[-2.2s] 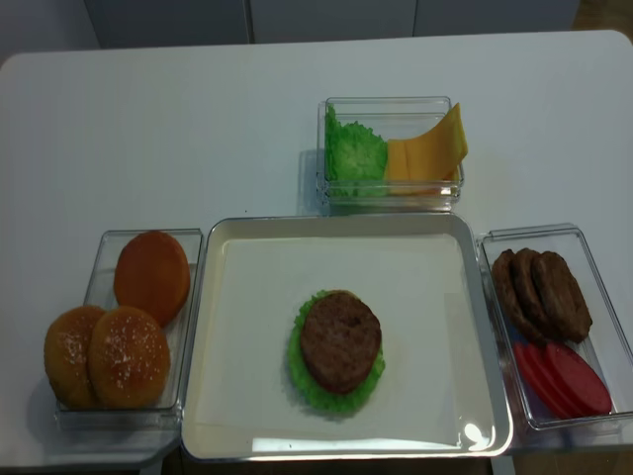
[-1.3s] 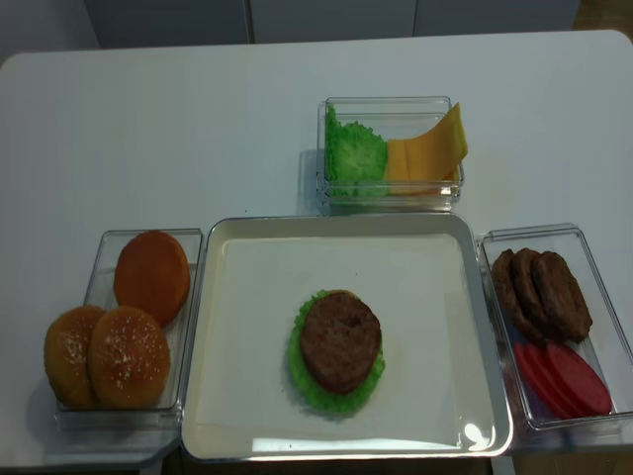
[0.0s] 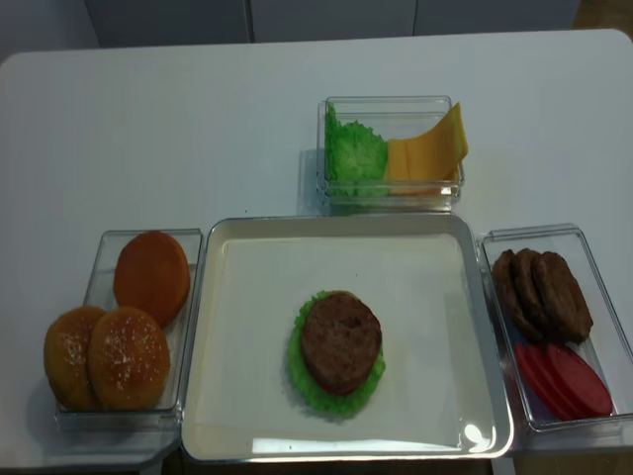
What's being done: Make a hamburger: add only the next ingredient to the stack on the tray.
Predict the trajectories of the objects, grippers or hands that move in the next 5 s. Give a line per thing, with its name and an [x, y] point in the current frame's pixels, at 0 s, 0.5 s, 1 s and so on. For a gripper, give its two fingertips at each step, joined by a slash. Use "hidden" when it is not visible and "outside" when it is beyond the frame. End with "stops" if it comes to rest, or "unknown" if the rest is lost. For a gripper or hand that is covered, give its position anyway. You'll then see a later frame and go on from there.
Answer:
yellow cheese slice: [436, 149] [436, 149] [436, 149] [436, 149] [436, 149] [438, 147] [452, 132] [463, 132] [463, 140] [432, 165] [388, 222]
black robot gripper: outside [494, 149]/[518, 158] [469, 141]/[497, 150] [455, 144]/[477, 151] [455, 149]/[465, 152] [457, 139]/[463, 141] [463, 115]/[469, 117] [471, 95]/[477, 97] [471, 84]/[477, 86] [437, 106]/[443, 108] [385, 165]/[392, 167]

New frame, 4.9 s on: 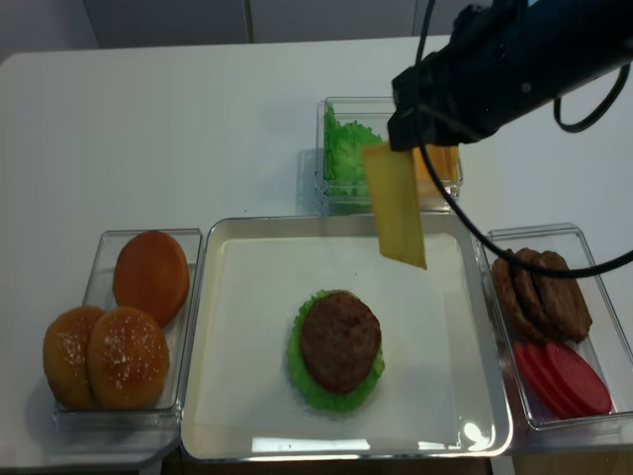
yellow cheese slice: [396, 204] [365, 281] [341, 326] [327, 324] [314, 322] [323, 327] [332, 332] [340, 339] [338, 349] [350, 333] [351, 333]
black robot gripper: [394, 145]/[401, 147] [357, 226]/[363, 227] [329, 274]/[335, 275] [316, 272]/[322, 273] [304, 271]/[310, 272] [308, 282]/[314, 282] [313, 292]/[318, 292] [324, 309]/[330, 309] [340, 327]/[346, 328] [348, 318]/[355, 319] [350, 316]/[365, 321]

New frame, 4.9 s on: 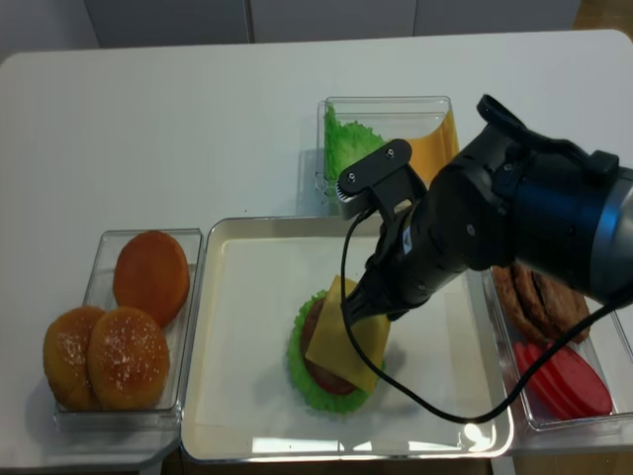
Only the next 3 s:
black robot gripper: [347, 318]/[360, 321] [365, 310]/[389, 325] outside outside outside outside outside

